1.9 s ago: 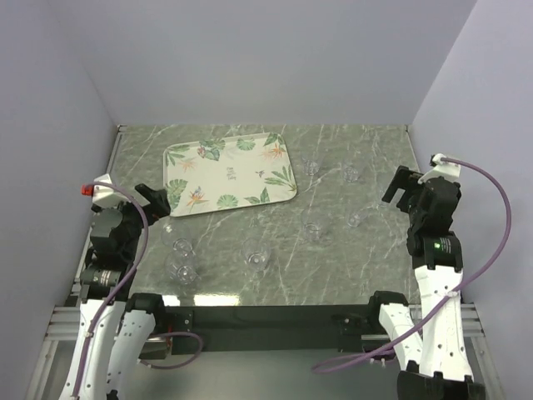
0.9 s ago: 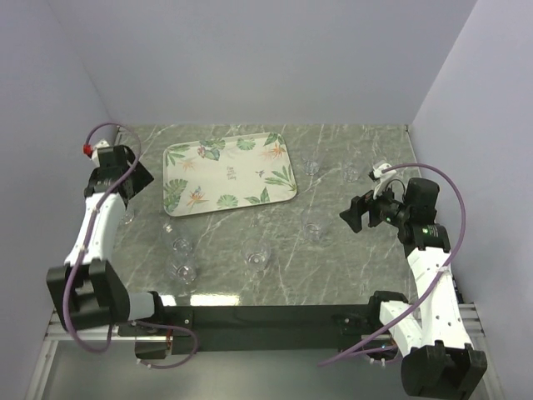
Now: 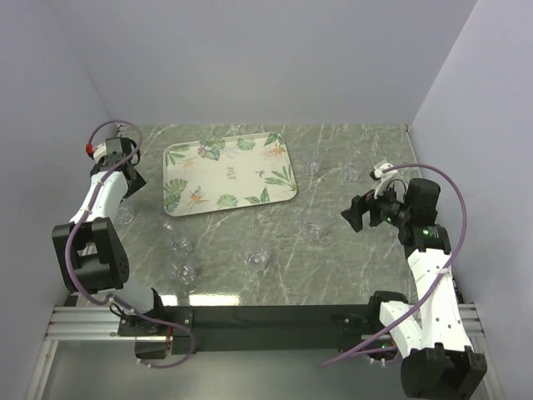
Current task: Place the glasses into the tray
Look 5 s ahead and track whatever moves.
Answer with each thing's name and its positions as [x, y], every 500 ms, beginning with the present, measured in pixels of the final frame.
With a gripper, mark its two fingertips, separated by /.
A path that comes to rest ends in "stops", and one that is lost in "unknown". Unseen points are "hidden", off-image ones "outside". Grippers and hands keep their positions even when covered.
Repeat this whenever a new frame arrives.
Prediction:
clear glass tumbler: [124, 213] [126, 207] [129, 194] [158, 166] [174, 156] stops
robot's left gripper: [119, 200]/[134, 189] [126, 200]/[126, 200] [129, 183]/[129, 183] [166, 152]/[166, 152] [180, 146]/[180, 146] [176, 147]/[191, 143] [158, 142]/[183, 134] [154, 195]/[177, 184] [147, 228]/[163, 211] [154, 241]/[165, 227] [162, 244]/[167, 238]

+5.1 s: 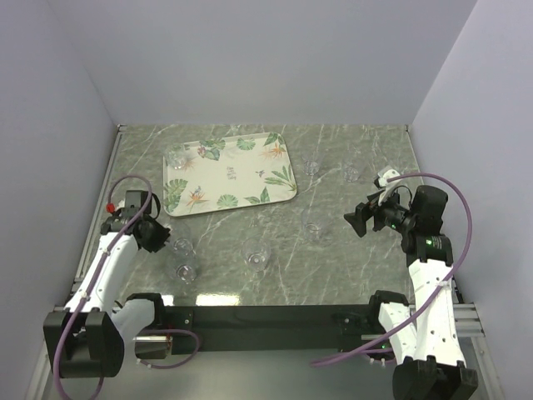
clear glass tumbler: [178, 239] [176, 225] [177, 193] [175, 175] stops
clear glass tumbler: [314, 224] [314, 224] [314, 224] [314, 224] [314, 224] [314, 224] [314, 224] [314, 224] [314, 224] [311, 211] [304, 180]
robot's left gripper: [164, 244]/[167, 240] [163, 233]/[163, 233] [167, 195]/[167, 195] [164, 178]/[164, 178] [162, 180]/[165, 179] [151, 177]/[170, 165] [144, 192]/[170, 182] [141, 190]/[168, 182] stops
robot's right gripper: [345, 214]/[367, 197] [346, 214]/[368, 197] [346, 214]/[368, 197] [346, 214]/[368, 197] [346, 214]/[368, 197] [344, 218]/[365, 199] [325, 227]/[336, 207] [320, 219]/[333, 208] [321, 215]/[330, 209] [325, 213]/[325, 213] [314, 171]/[314, 171]

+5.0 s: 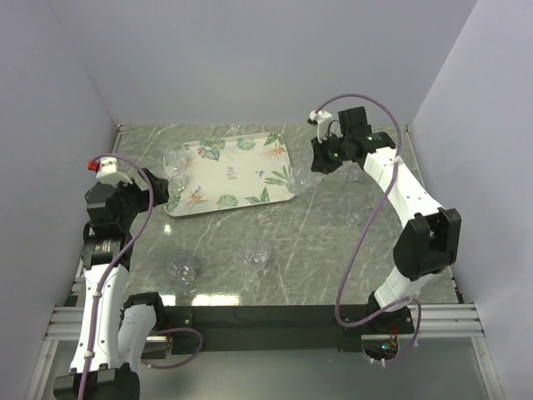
clear glass tumbler: [303, 178] [281, 165] stops
robot's left gripper: [138, 188]/[166, 180] [136, 188]/[165, 180] [137, 188]/[165, 180] [137, 188]/[165, 180] [140, 188]/[168, 181] [162, 185]/[187, 185] [181, 197]/[199, 197] [189, 232]/[208, 220] [180, 247]/[201, 229] [186, 257]/[209, 241] [197, 263]/[206, 259]
robot's right gripper: [312, 169]/[312, 169] [289, 158]/[289, 158] [288, 154]/[288, 154] [288, 155]/[290, 155] [283, 155]/[296, 152] [293, 156]/[310, 143] [318, 209]/[333, 189] [332, 216]/[349, 199] stops

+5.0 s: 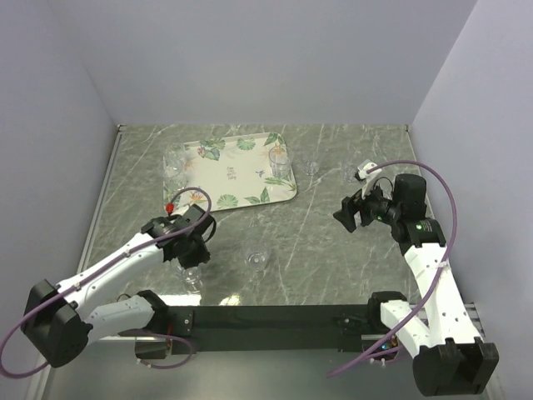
clear glass tumbler: [187, 269] [186, 250] [181, 214] [177, 197] [177, 197] [177, 197] [177, 197] [177, 197] hidden [177, 197] [177, 197]
robot's left gripper: [198, 263]/[205, 260] [201, 252]/[202, 252] [188, 202]/[188, 202] [185, 190]/[186, 189] [185, 192]/[187, 191] [180, 190]/[193, 187] [169, 179]/[197, 174] [197, 203]/[219, 200] [210, 216]/[231, 212] [229, 235]/[249, 234] [237, 249]/[251, 249]

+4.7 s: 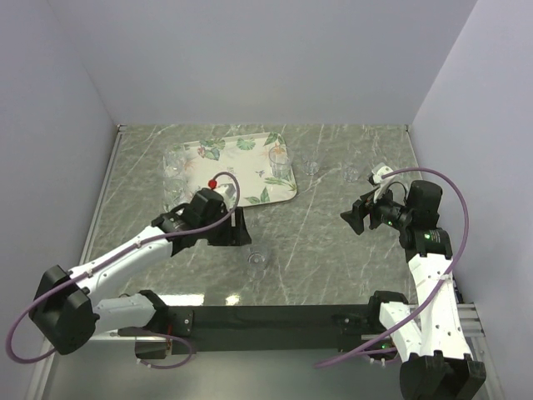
clear glass tumbler: [257, 254] [258, 255] [256, 250] [237, 205] [220, 171] [209, 159] stops
robot's left gripper: [232, 240]/[251, 240] [240, 250]/[248, 251] [243, 246]/[243, 246] [229, 204]/[229, 204] [207, 171]/[207, 171] [196, 161]/[196, 161] [193, 155]/[194, 155] [191, 154]/[200, 151] [176, 145]/[197, 137] [145, 183]/[173, 173] [131, 196]/[160, 186]
robot's right gripper: [342, 213]/[360, 197] [342, 213]/[360, 197] [342, 213]/[360, 197] [342, 213]/[361, 197] [342, 213]/[362, 197] [343, 213]/[362, 196] [344, 212]/[363, 196] [345, 212]/[364, 196] [343, 215]/[361, 197] [329, 212]/[341, 191] [307, 170]/[321, 153]

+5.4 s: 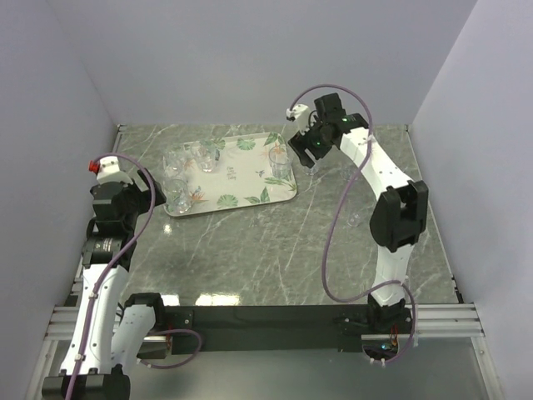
small clear glass: [311, 164] [311, 164] [312, 164] [313, 167] [307, 177] [272, 183] [222, 182] [206, 187] stops
robot's left gripper: [128, 194]/[158, 184] [127, 193]/[157, 182] [127, 193]/[157, 182] [127, 193]/[157, 182] [126, 193]/[157, 182] [126, 193]/[156, 182] [121, 194]/[152, 182] [115, 194]/[146, 181] stops
robot's right gripper: [302, 164]/[316, 149] [300, 169]/[313, 155] [303, 164]/[307, 160] [306, 165]/[306, 165] [311, 168]/[311, 168] [274, 184]/[274, 184] [224, 182]/[224, 182] [208, 184]/[208, 184] [204, 191]/[204, 190] [202, 193]/[203, 177] [204, 177]/[206, 159]

